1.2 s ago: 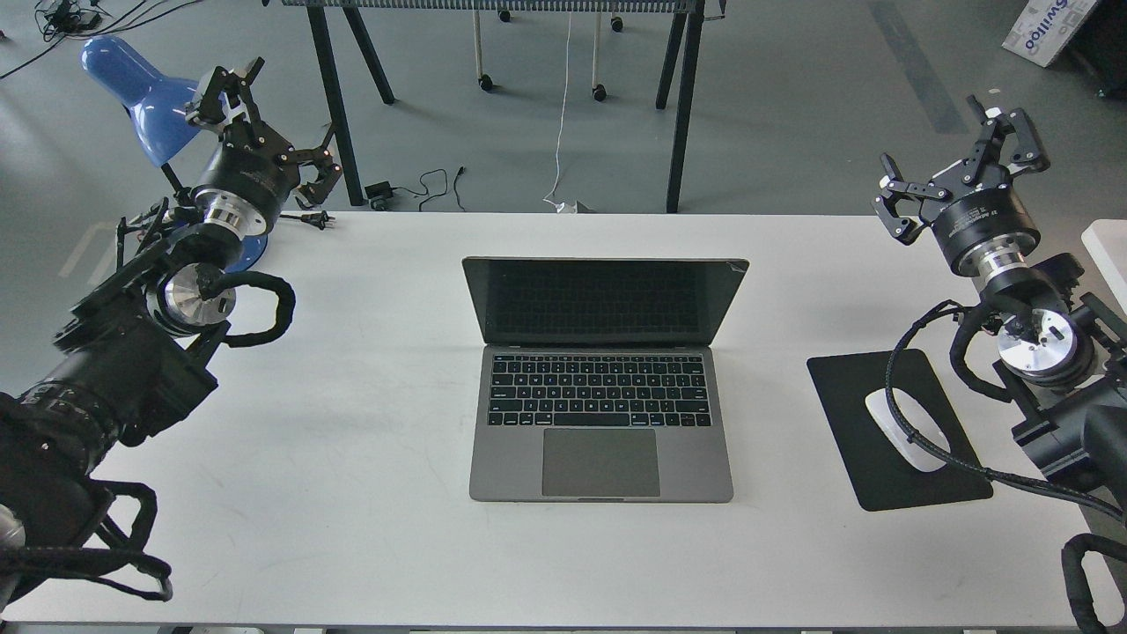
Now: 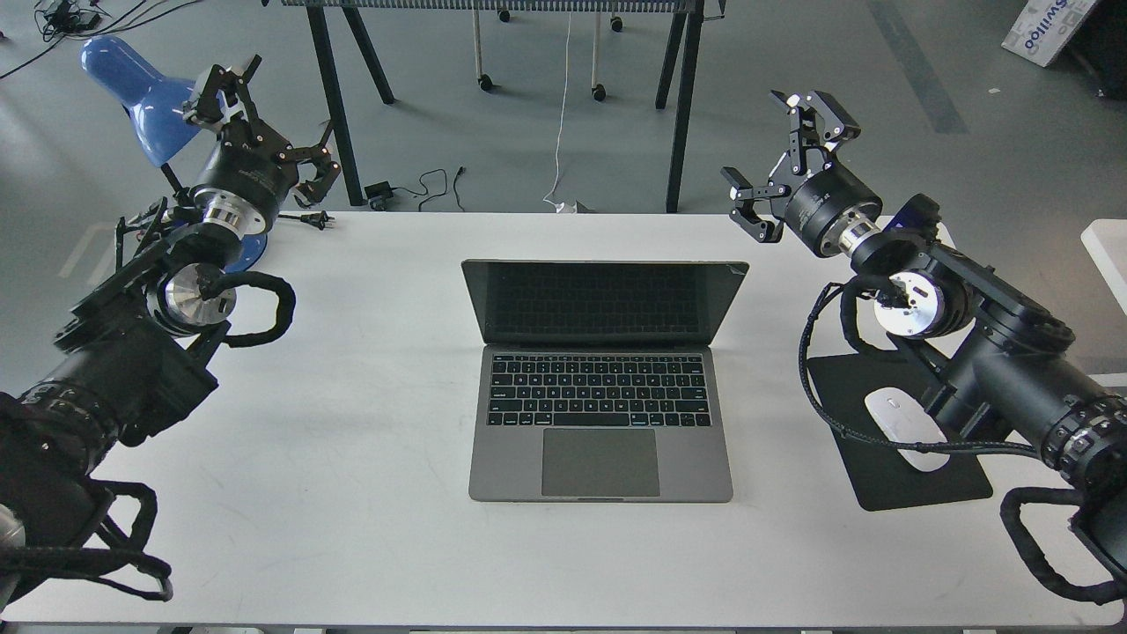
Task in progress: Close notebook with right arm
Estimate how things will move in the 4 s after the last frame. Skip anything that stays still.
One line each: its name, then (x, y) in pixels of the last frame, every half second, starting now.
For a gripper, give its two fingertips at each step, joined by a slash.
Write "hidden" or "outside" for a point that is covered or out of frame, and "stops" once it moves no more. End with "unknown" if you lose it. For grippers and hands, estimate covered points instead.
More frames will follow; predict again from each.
grey laptop: (602, 379) (602, 387) (602, 400) (602, 412) stops
robot's right gripper: (768, 98)/(724, 169) (706, 137)/(673, 209) (725, 166)/(692, 239) (709, 216)/(685, 286) (682, 275)/(669, 343) (675, 324)/(672, 389) (679, 346)/(679, 409) stops

